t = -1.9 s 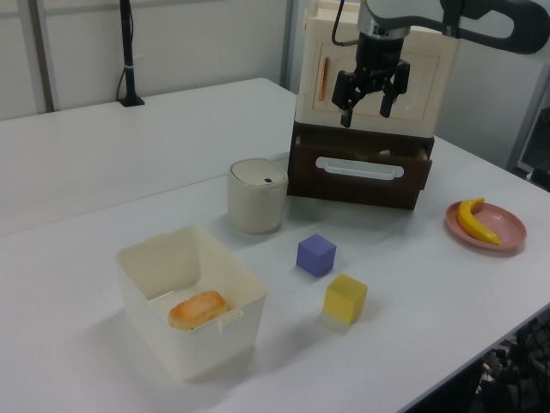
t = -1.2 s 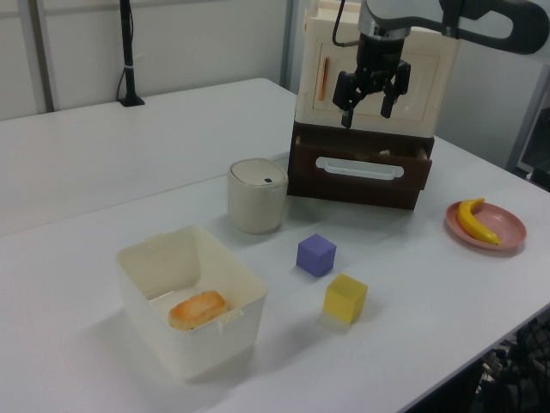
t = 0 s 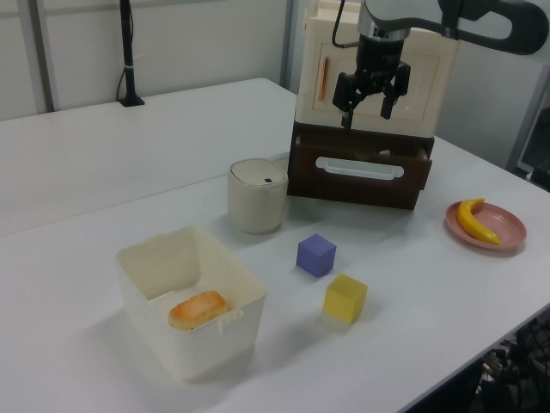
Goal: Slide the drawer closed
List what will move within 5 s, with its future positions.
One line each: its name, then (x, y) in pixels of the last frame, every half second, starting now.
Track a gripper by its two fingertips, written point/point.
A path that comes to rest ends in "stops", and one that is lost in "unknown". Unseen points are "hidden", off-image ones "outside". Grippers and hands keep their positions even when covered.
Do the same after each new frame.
gripper: (384, 117)/(348, 127) (384, 118)/(348, 127) (387, 118)/(351, 127) (388, 117)/(354, 127) (388, 117)/(353, 127) (390, 119)/(350, 124) (384, 124)/(353, 129) (369, 130)/(367, 130) (357, 121)/(357, 121) (350, 129)/(350, 129) (353, 165)/(353, 165)

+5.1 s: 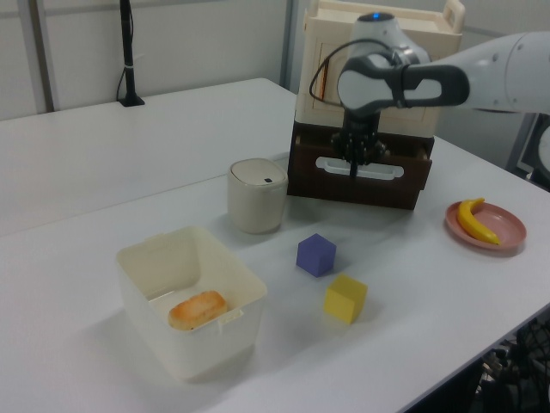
brown drawer with white handle: (361, 162) (361, 161) (361, 160) (362, 159) (362, 158) (362, 155) (362, 154) stops
gripper: (355, 174)/(354, 174) (357, 186)/(357, 186) (357, 184)/(357, 184) (360, 180)/(359, 180) (362, 178)/(362, 178) (363, 173)/(363, 173) (365, 171)/(365, 171) (370, 167)/(370, 167) stops

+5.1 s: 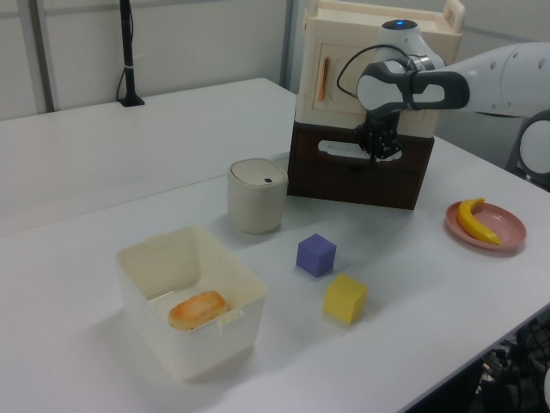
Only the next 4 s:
gripper: (374, 166)/(374, 166) (375, 166)/(374, 166) (363, 157)/(359, 156) (356, 148)/(336, 151) (377, 123)/(348, 141) (381, 123)/(355, 143) (374, 121)/(348, 140) (364, 125)/(338, 142) (364, 124)/(333, 139)

